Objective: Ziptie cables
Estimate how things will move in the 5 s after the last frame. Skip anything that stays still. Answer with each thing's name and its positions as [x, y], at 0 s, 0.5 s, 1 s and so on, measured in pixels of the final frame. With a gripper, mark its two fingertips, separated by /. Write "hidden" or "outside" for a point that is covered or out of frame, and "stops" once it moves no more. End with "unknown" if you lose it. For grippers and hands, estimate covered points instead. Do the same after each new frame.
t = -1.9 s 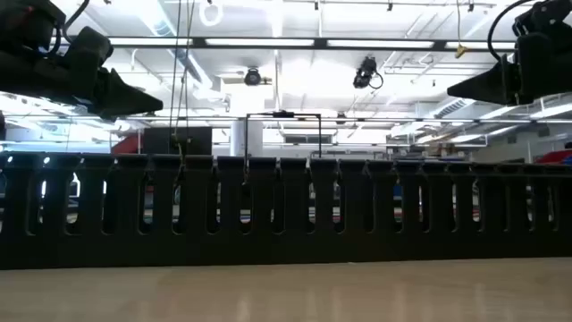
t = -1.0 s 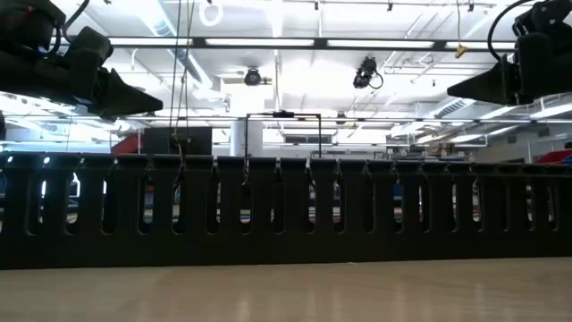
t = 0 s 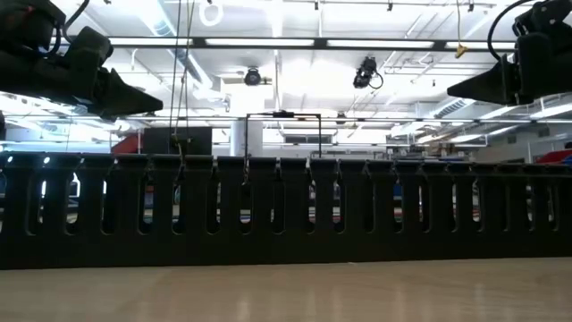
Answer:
robot's left gripper: [161, 106]/[161, 105] [161, 106]/[161, 105] [164, 79]/[164, 76] [155, 46]/[157, 42] [187, 55]/[187, 51] [204, 90]/[199, 73] [209, 128]/[205, 117] [212, 130]/[214, 122] [213, 129]/[215, 120] [215, 126]/[216, 118] [218, 121]/[219, 111]
robot's right gripper: [448, 88]/[448, 88] [448, 88]/[448, 88] [446, 69]/[446, 69] [425, 30]/[425, 30] [368, 68]/[368, 74] [366, 124]/[367, 131] [318, 167]/[318, 166] [308, 186]/[312, 187] [297, 178]/[304, 184] [295, 185]/[297, 186] [298, 187]/[298, 186]

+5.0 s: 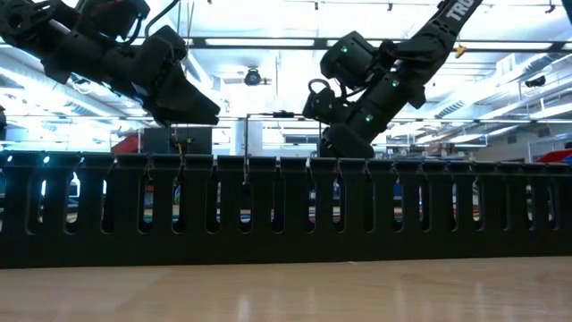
robot's left gripper: [218, 121]/[219, 111] [218, 120]/[219, 111] [217, 122]/[218, 113] [225, 101]/[221, 90] [247, 69]/[243, 68] [280, 104]/[279, 111] [280, 106]/[279, 115] [278, 107]/[278, 116] [277, 107]/[277, 114] stops
robot's right gripper: [298, 187]/[298, 186] [302, 217]/[301, 215] [303, 219]/[302, 219] [313, 140]/[313, 140] [291, 105]/[291, 105] [287, 103]/[287, 103] [287, 101]/[287, 101] [287, 101]/[287, 101] [287, 105]/[287, 105] [285, 102]/[285, 102] [283, 99]/[283, 99]

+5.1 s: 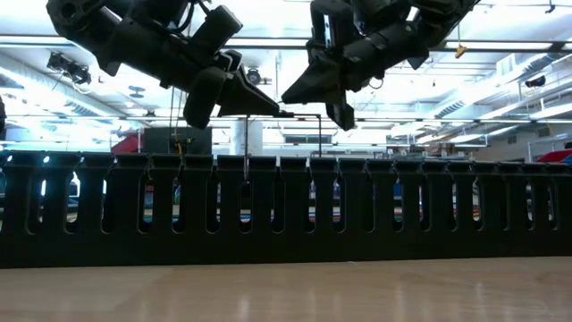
black zip tie: [248, 114] [253, 123] [251, 119] [253, 111] [252, 97] [245, 96] [248, 100] [248, 100] [248, 108] [248, 110] [250, 114]
robot's left gripper: [277, 109]/[277, 110] [278, 109]/[278, 110] [277, 109]/[277, 109] [280, 102]/[280, 102] [298, 65]/[298, 65] [279, 73]/[279, 73] [276, 82]/[276, 82] [277, 79]/[277, 79] [272, 93]/[272, 93] [275, 87]/[275, 87] [278, 86]/[278, 86]
robot's right gripper: [281, 94]/[281, 94] [280, 93]/[281, 93] [276, 78]/[277, 90] [306, 60]/[306, 70] [319, 76]/[317, 84] [314, 77]/[321, 83] [300, 51]/[306, 59] [300, 57]/[306, 65] [276, 64]/[283, 72] [279, 70]/[286, 77] [278, 66]/[281, 71]

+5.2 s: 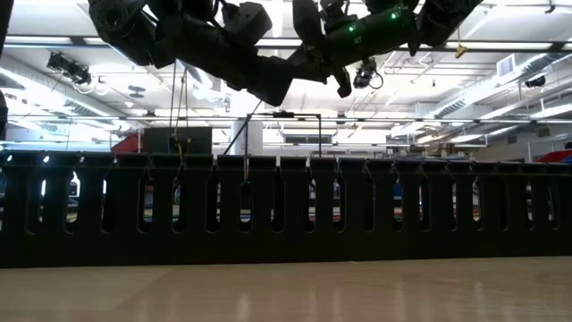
black zip tie: [251, 116] [254, 117] [253, 119] [276, 128] [306, 134] [310, 119] [327, 107] [286, 101] [275, 101] stops
robot's left gripper: [278, 86]/[278, 86] [282, 86]/[282, 86] [280, 90]/[290, 95] [270, 98]/[286, 105] [268, 98]/[282, 96] [279, 103]/[290, 98] [239, 53]/[241, 40] [258, 58]/[260, 44] [261, 64]/[262, 51] [269, 65]/[272, 51] [273, 66]/[276, 53]
robot's right gripper: [278, 67]/[280, 70] [279, 69]/[279, 69] [282, 84]/[282, 84] [293, 98]/[293, 98] [286, 91]/[286, 91] [284, 78]/[284, 78] [324, 54]/[324, 54] [277, 39]/[277, 39] [270, 44]/[270, 44] stops

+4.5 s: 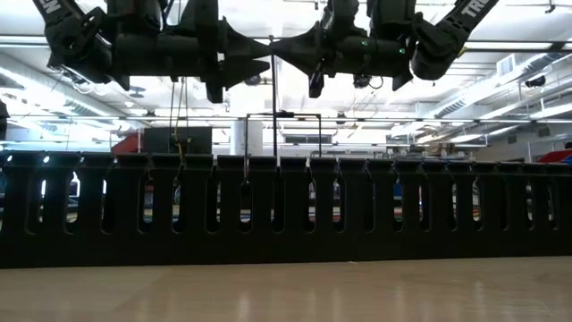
robot's left gripper: [269, 65]/[272, 51] [273, 66]/[276, 53] [273, 63]/[275, 56] [278, 57]/[279, 51] [277, 60]/[277, 60] stops
robot's right gripper: [270, 43]/[270, 43] [270, 43]/[270, 43] [270, 43]/[270, 43] [270, 43]/[270, 43] [270, 45]/[270, 47] [276, 55]/[272, 71] [276, 78]/[274, 92] [273, 70]/[272, 83] [271, 67]/[271, 74] stops

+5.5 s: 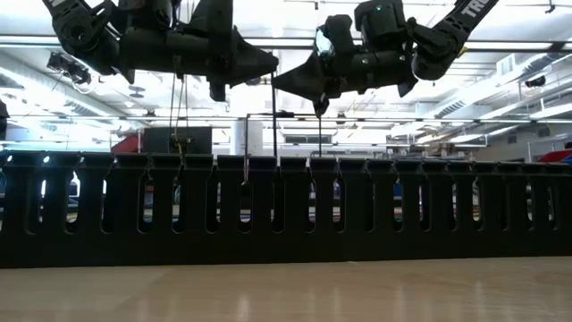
black zip tie: [274, 116] [274, 117] [277, 119] [273, 126] [262, 142] stops
bundle of colored cables: [322, 216] [322, 216] [322, 216] [322, 216] [322, 216] [322, 216] [322, 216] [322, 216] [313, 204] [286, 171] [255, 136]
robot's left gripper: [276, 66]/[278, 61] [276, 68]/[276, 68] [276, 69]/[276, 69] [271, 84]/[271, 84] [266, 100]/[266, 100] stops
robot's right gripper: [271, 79]/[271, 79] [271, 78]/[271, 78] [272, 80]/[272, 82] [285, 74]/[285, 86] [323, 113]/[320, 125] [403, 181]/[407, 181] [472, 194]/[476, 193] [497, 212]/[500, 208] [503, 216]/[503, 216] [397, 116]/[397, 116] [354, 78]/[354, 78]

